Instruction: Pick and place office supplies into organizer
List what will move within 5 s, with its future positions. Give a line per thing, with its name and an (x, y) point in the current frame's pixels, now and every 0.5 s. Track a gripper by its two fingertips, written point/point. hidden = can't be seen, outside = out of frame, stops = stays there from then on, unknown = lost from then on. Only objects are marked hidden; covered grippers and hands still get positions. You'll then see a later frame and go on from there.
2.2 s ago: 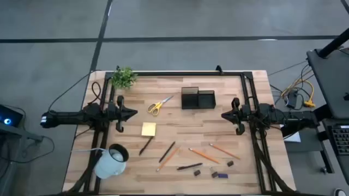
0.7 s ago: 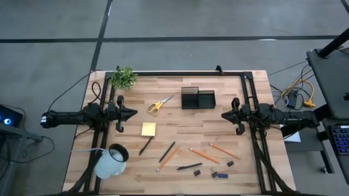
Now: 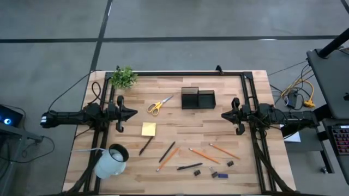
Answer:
robot's left gripper: (139, 114)/(139, 114) (139, 114)/(139, 114) (139, 114)/(139, 114) (136, 109)/(136, 109) (132, 101)/(132, 101) (125, 92)/(124, 95) (132, 90)/(131, 95) stops
robot's right gripper: (221, 116)/(221, 115) (221, 111)/(221, 110) (221, 110)/(221, 110) (224, 106)/(224, 105) (229, 96)/(229, 96) (231, 94)/(231, 90) (227, 100)/(228, 96) (224, 110)/(223, 106) (222, 119)/(221, 116) (221, 125)/(222, 122) (216, 140)/(217, 136)

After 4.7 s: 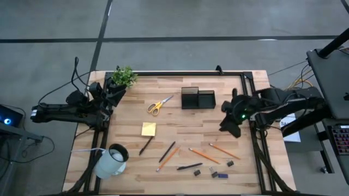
robot's right gripper: (219, 132)/(220, 128) (214, 142)/(215, 138) (212, 148)/(213, 143) (210, 149)/(212, 142) (214, 149)/(216, 144) (211, 147)/(212, 142) (210, 146)/(212, 141) (209, 148)/(211, 143) (211, 148)/(212, 144) (212, 147)/(213, 144) (213, 146)/(213, 145)

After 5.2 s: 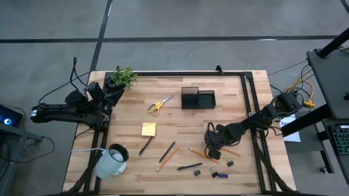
orange pencil: (225, 150) (225, 150) (226, 150) (227, 151) (224, 151) (217, 148) (211, 142) (208, 138) hidden hidden hidden
robot's right gripper: (213, 146)/(213, 145) (213, 146)/(213, 146) (216, 146)/(216, 146) (214, 147)/(214, 147) (211, 147)/(211, 147) (203, 141)/(203, 141) (199, 133)/(199, 133) (195, 127)/(195, 127) (189, 122)/(190, 122) (185, 115)/(185, 115) (183, 105)/(183, 105)

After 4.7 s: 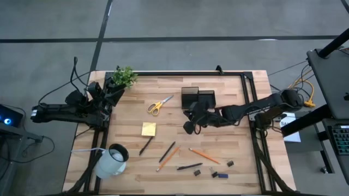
orange pencil: hidden hidden (184, 98) (184, 94) (184, 90) (184, 87) (187, 81) (189, 76) (190, 73) (188, 74) (189, 77)
robot's right gripper: (184, 112)/(184, 111) (182, 101)/(182, 101) (179, 94)/(179, 94) (179, 86)/(179, 86) (180, 79)/(180, 79) (180, 76)/(181, 76) (183, 70)/(183, 70) (185, 65)/(185, 65) (187, 61)/(187, 61) (188, 62)/(188, 62) (189, 67)/(189, 67)

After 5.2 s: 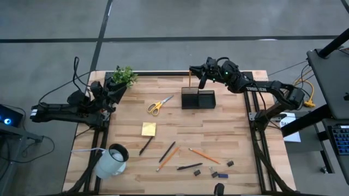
orange pencil: (190, 79) (191, 81) (189, 83) (188, 85) (188, 87) (187, 89) stops
robot's right gripper: (190, 68)/(190, 68) (189, 71)/(189, 71) (187, 73)/(187, 73) (185, 75)/(185, 75) (184, 76)/(184, 75) (183, 77)/(183, 77) (179, 76)/(179, 76) (179, 79)/(179, 78) stops

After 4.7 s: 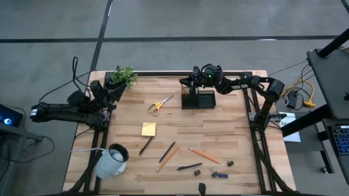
robot's right gripper: (179, 81)/(179, 81) (179, 81)/(179, 81) (179, 82)/(180, 80) (179, 82)/(179, 80) (179, 84)/(179, 82) (179, 92)/(179, 90) (180, 101)/(180, 99) (185, 106)/(185, 104) (189, 111)/(189, 109) (190, 118)/(190, 114) (191, 126)/(191, 122)

